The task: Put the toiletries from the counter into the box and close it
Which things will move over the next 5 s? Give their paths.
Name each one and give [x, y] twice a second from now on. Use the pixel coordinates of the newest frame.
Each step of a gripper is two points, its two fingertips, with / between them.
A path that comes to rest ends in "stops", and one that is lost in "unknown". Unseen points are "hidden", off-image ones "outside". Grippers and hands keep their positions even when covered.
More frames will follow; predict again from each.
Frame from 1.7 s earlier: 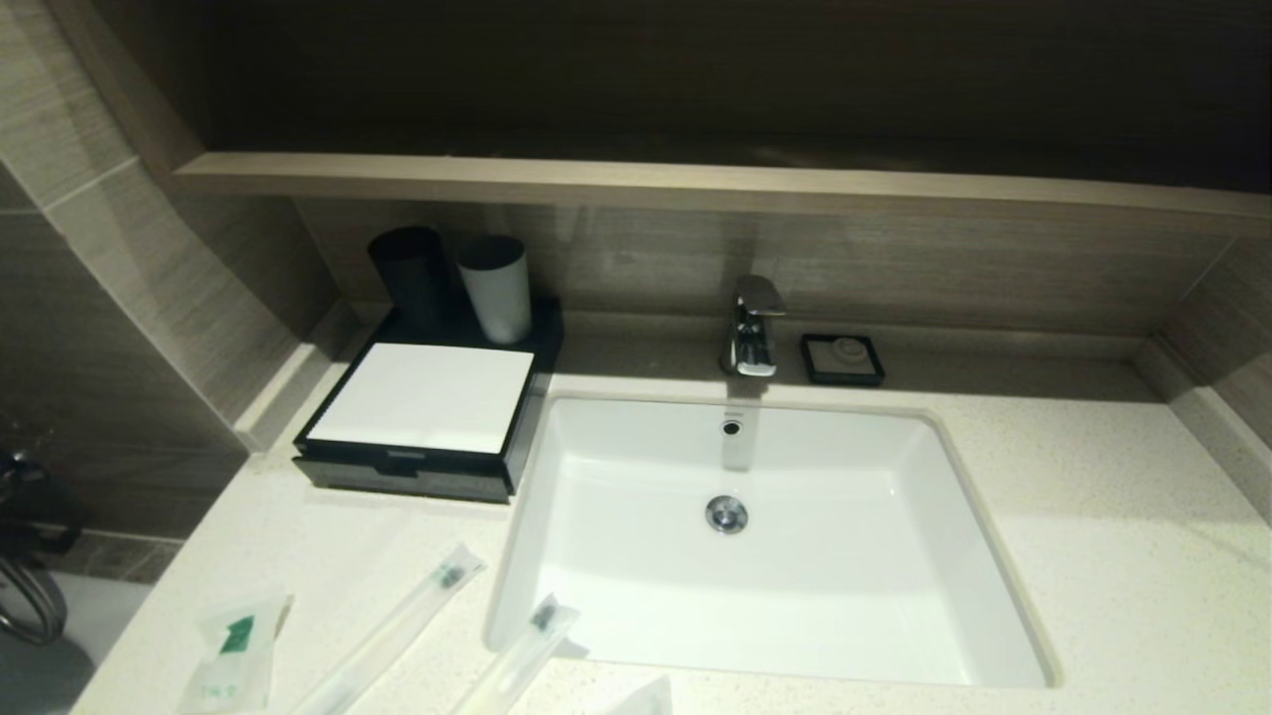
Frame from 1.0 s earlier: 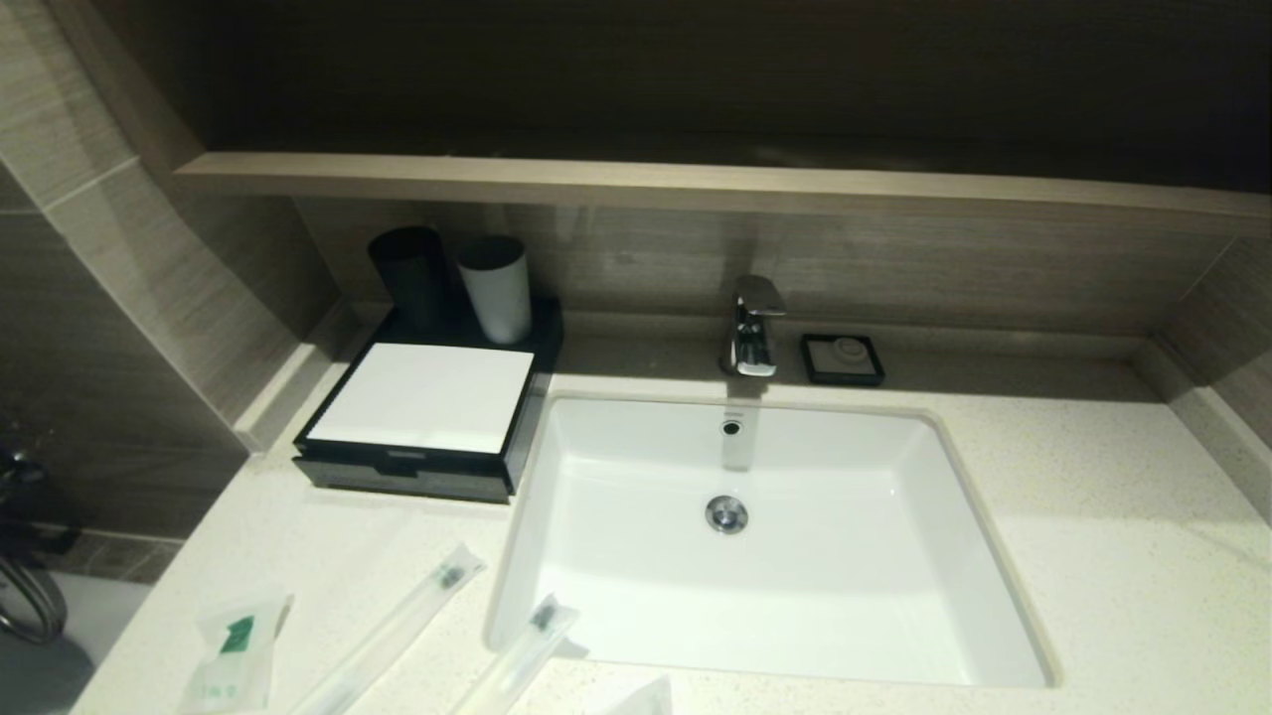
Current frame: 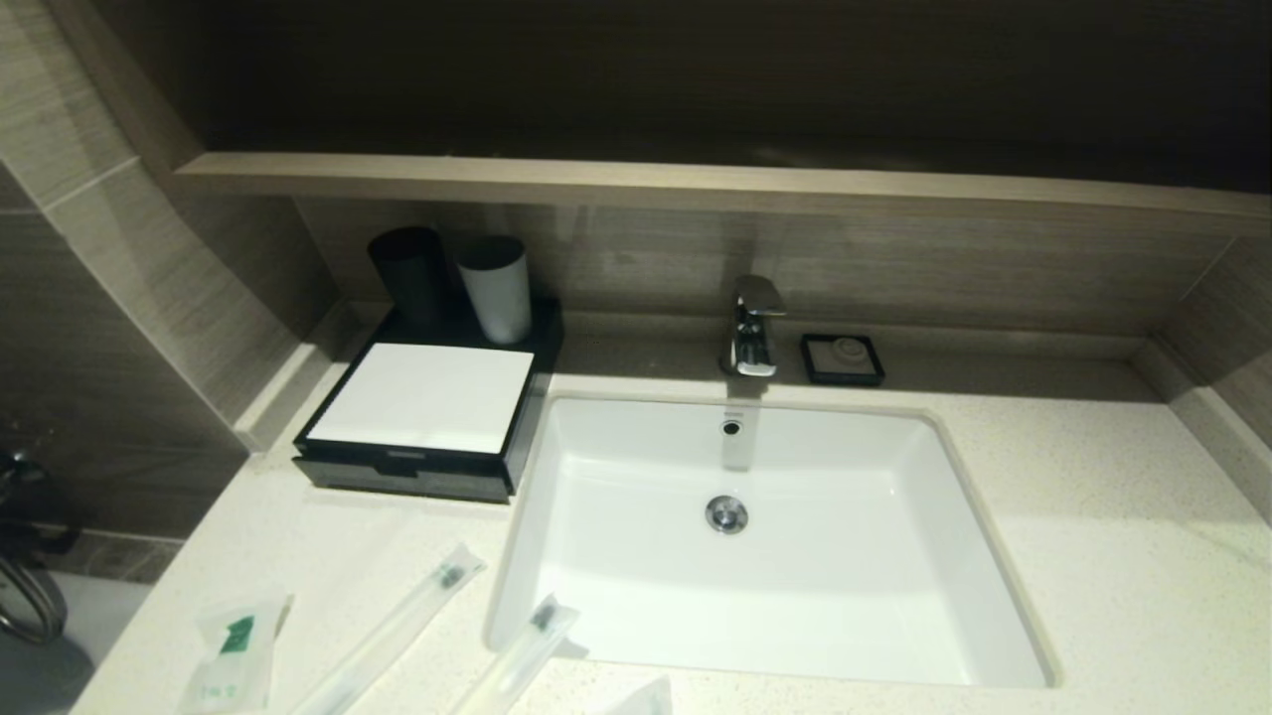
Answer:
robot's left gripper: outside outside outside [102, 514]/[106, 515] [221, 487]/[224, 486] [303, 476]/[305, 476] [338, 476]/[341, 477] [366, 495]/[368, 495] [368, 506]/[371, 506] [372, 494]/[374, 495] [378, 499]/[381, 499]

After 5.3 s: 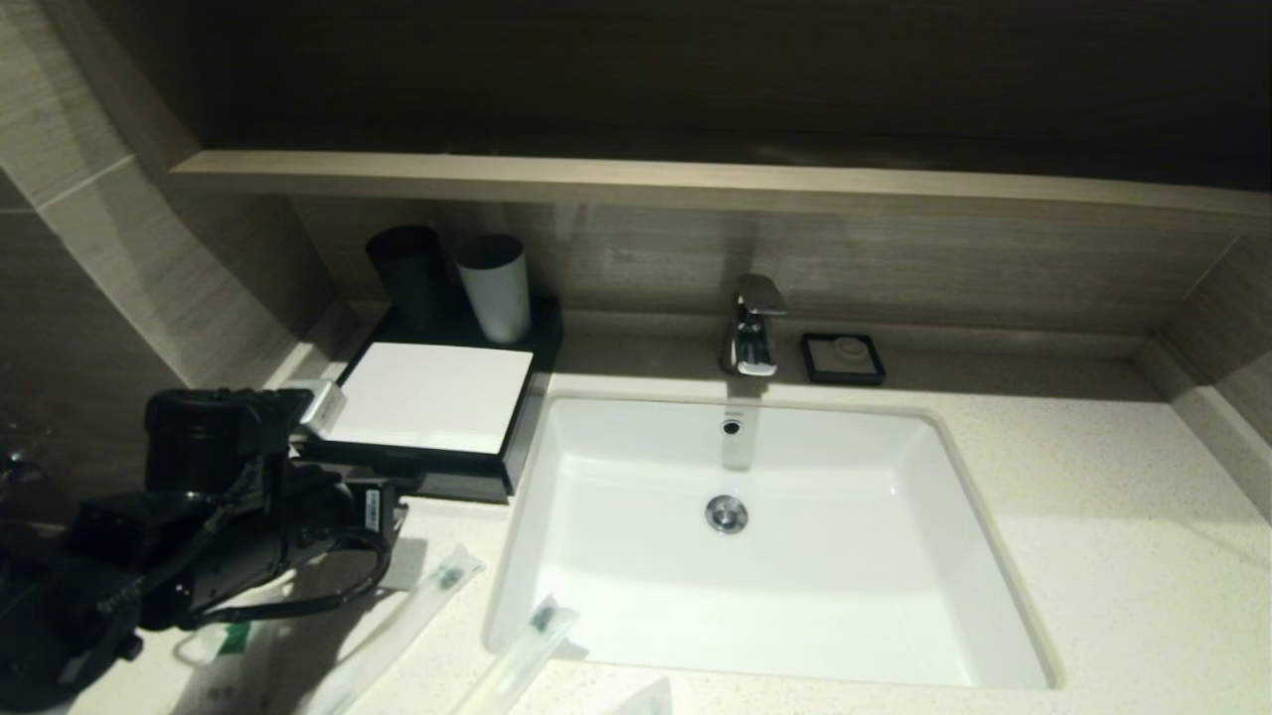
black box drawer: [423, 419] [423, 419] [423, 419] [423, 419] [423, 419] [423, 419] [423, 419] [422, 422] [421, 425] [418, 431] [412, 445]
robot's left gripper: [383, 490]/[386, 490] [381, 488]/[384, 488] [389, 481]/[392, 481] [393, 473]/[395, 473] [395, 472]/[398, 472] [400, 469]/[402, 469] [402, 471]/[405, 471] [405, 473]/[407, 473] [406, 474]/[408, 474] [403, 480]/[405, 480] [398, 494]/[401, 494]

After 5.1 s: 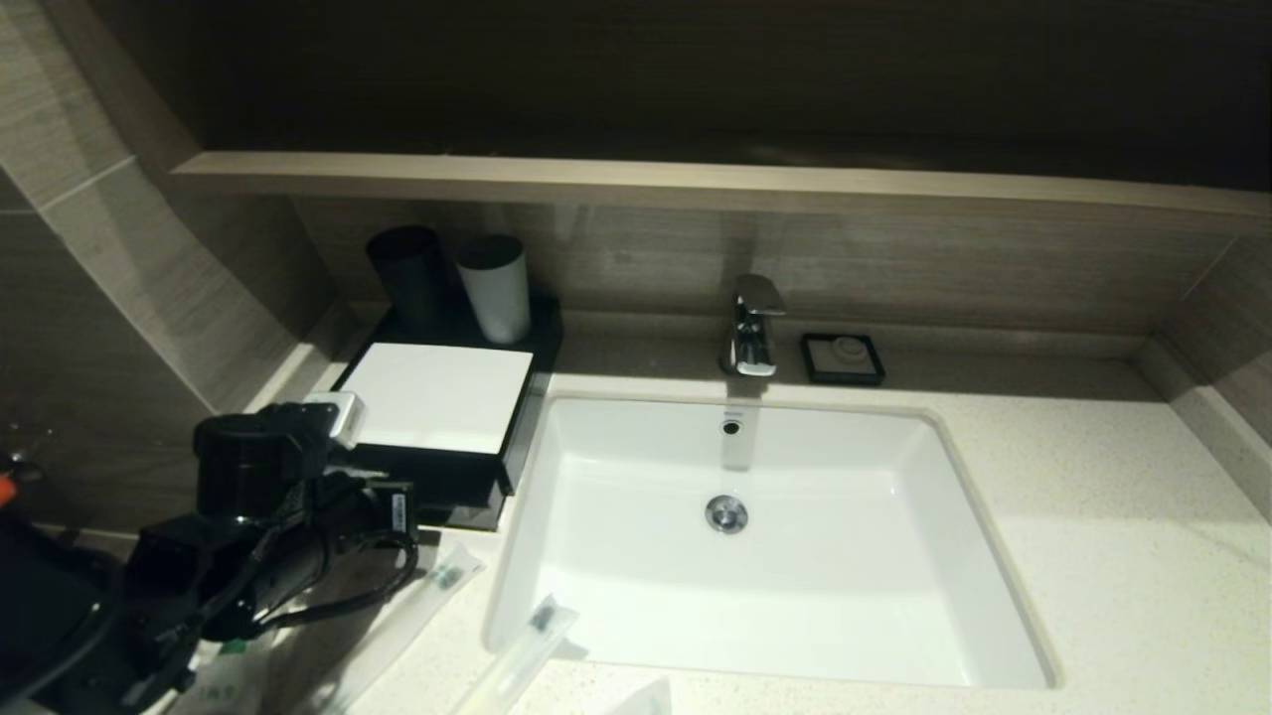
black box drawer: [411, 447] [404, 461] [397, 475] [395, 479] [392, 487] [385, 500] [382, 508] stops
wrapped toothbrush: [386, 641] [386, 641] [386, 641] [385, 644] [382, 648] [374, 659] [370, 665] stops
robot's left gripper: [398, 496]/[400, 496] [388, 508]/[391, 508] [378, 514]/[381, 514] [373, 522]/[375, 523] [370, 534]/[373, 534] [365, 549]/[367, 550] [356, 552]/[358, 552] [349, 559]/[352, 559] [345, 565]/[348, 565] stops

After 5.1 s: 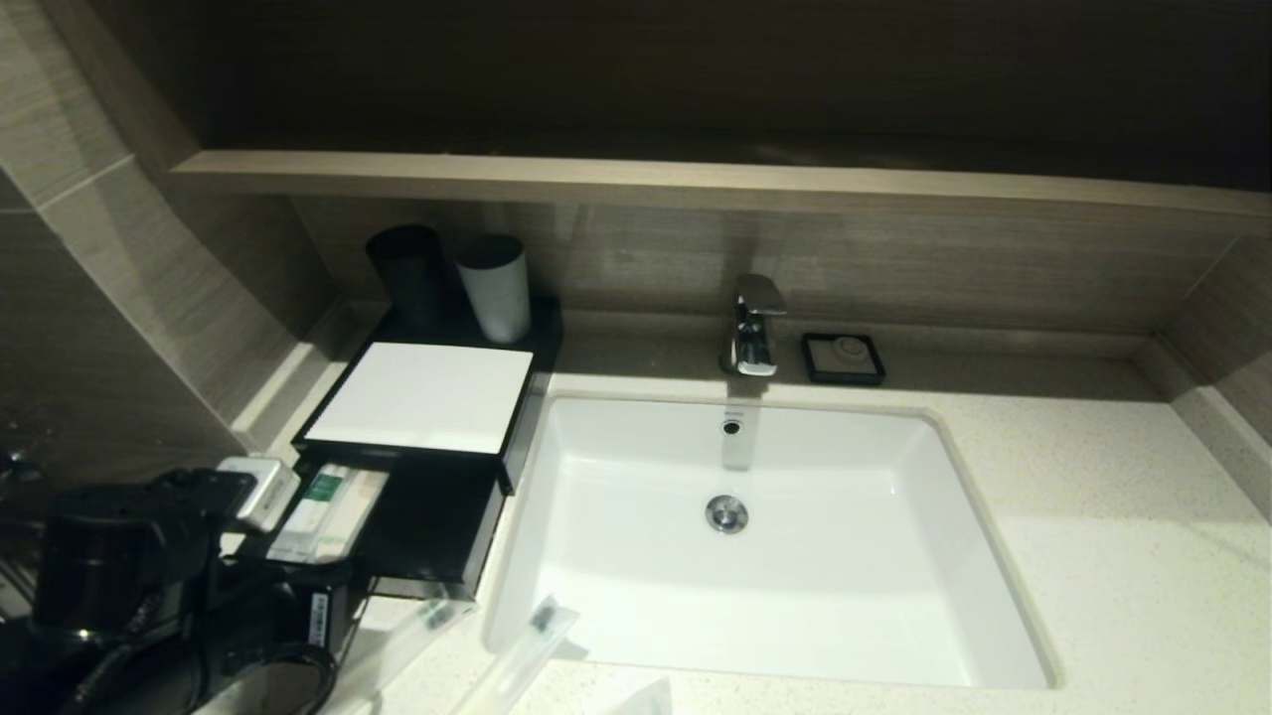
robot's left gripper: [340, 571]/[343, 571] [321, 556]/[324, 556] [252, 578]/[255, 579] [211, 682]/[214, 683] outside outside outside outside outside outside outside

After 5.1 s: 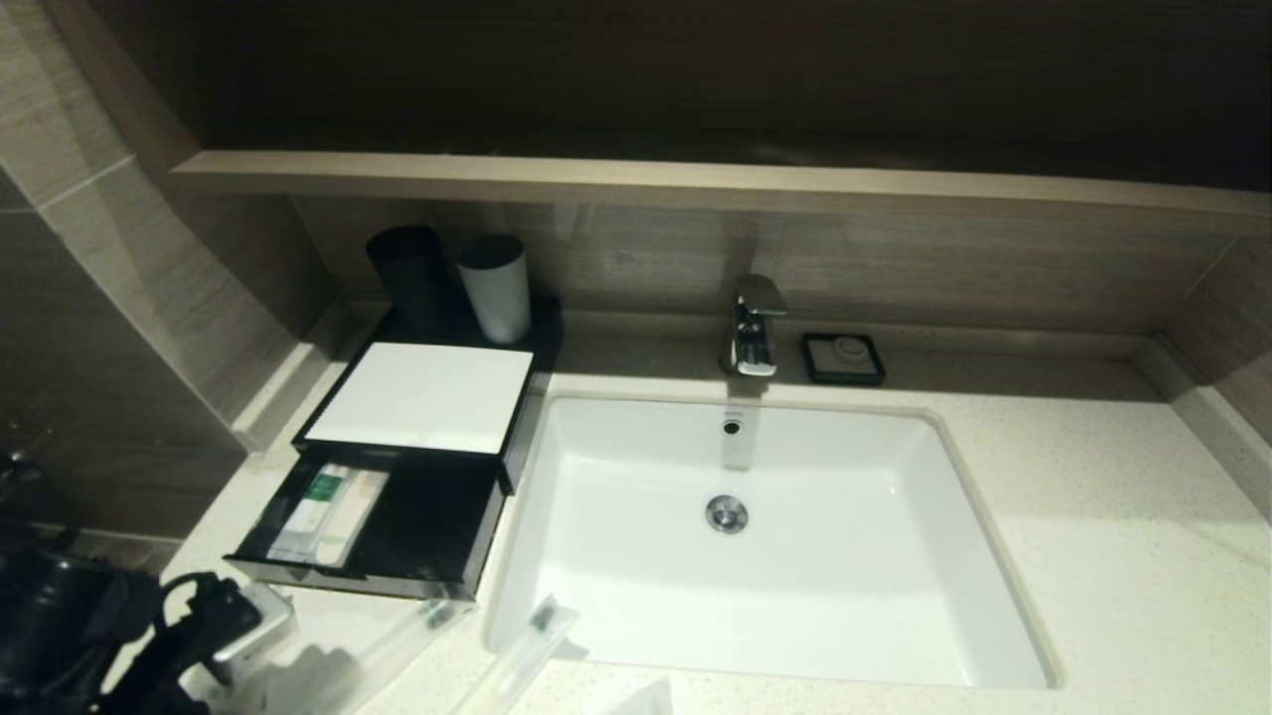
robot's left gripper: outside outside outside [261, 713]/outside [244, 695]/outside [249, 691]/outside [258, 684]/outside [263, 681]/outside stops

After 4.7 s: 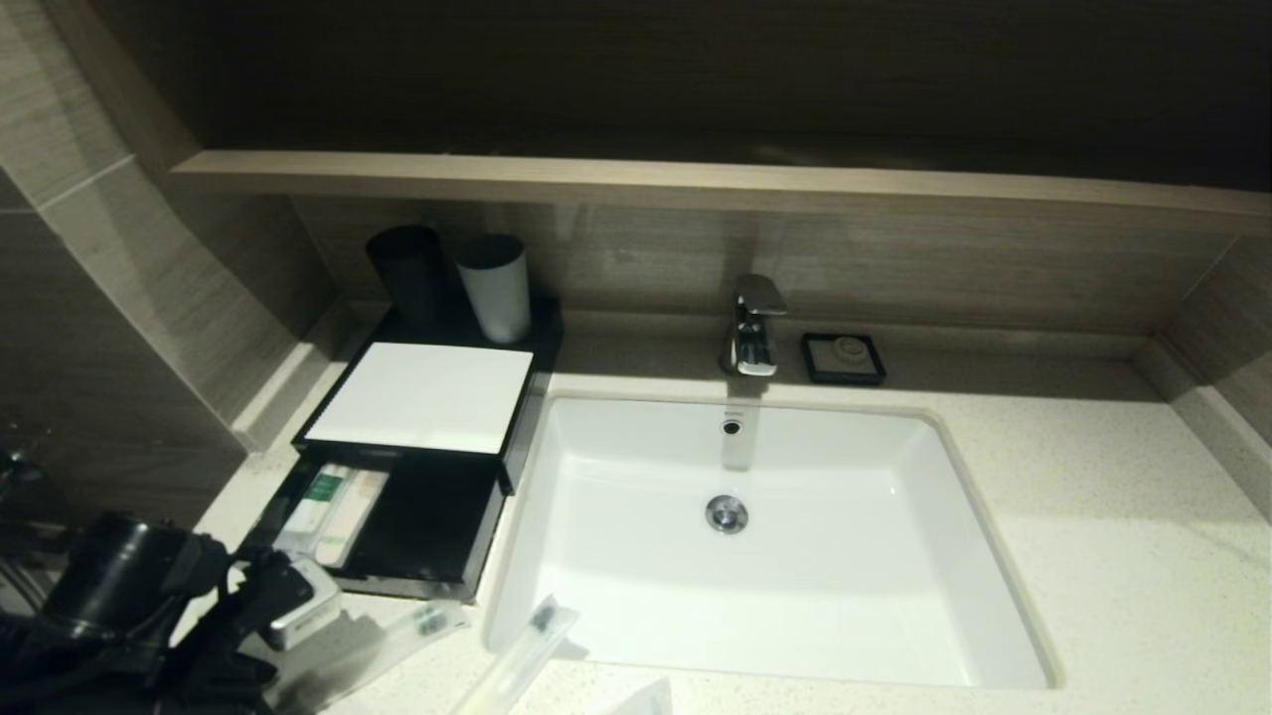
wrapped toothbrush: [356, 669] [356, 669] [356, 669] [363, 669] [368, 669] [363, 671] [354, 669] [330, 635] [303, 586] [293, 571] [309, 559]
robot's left gripper: [266, 674]/outside [268, 676]/outside [269, 681]/outside [286, 701]/outside outside outside outside outside [214, 652]/[223, 659] [199, 652]/[209, 656] [236, 625]/[247, 627]

